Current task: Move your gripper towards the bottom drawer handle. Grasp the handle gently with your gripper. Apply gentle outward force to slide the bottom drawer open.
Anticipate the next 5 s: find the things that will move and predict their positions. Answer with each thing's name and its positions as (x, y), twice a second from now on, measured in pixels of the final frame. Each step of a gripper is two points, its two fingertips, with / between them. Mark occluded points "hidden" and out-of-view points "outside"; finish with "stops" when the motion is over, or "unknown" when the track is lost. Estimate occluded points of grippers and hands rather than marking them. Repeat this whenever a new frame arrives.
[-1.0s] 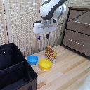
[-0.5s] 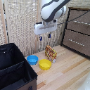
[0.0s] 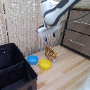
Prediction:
gripper: (54, 37)/(47, 40) (60, 35)/(53, 40) (65, 34)/(59, 40) (67, 35)/(62, 41) (69, 34)/(66, 41) (73, 33)/(72, 41) (75, 34)/(73, 41) (74, 34)/(72, 41) (77, 37)/(75, 44) (77, 39)/(75, 45) (76, 41)/(74, 46)

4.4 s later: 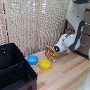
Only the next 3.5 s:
brown fabric drawer: (78, 43) (78, 43) (78, 43) (77, 44) (77, 44) (76, 45) (76, 46) (76, 46)
colorful cereal box: (51, 54) (51, 54) (50, 54) (51, 54) (51, 54) (50, 55) (49, 56) (49, 57)
gripper: (77, 39)/(75, 45) (76, 41)/(74, 46) (75, 42)/(75, 43) (72, 43)/(72, 44) (69, 44)/(69, 45) (65, 45)/(65, 46) (63, 46)/(63, 48) (63, 43)/(61, 48)

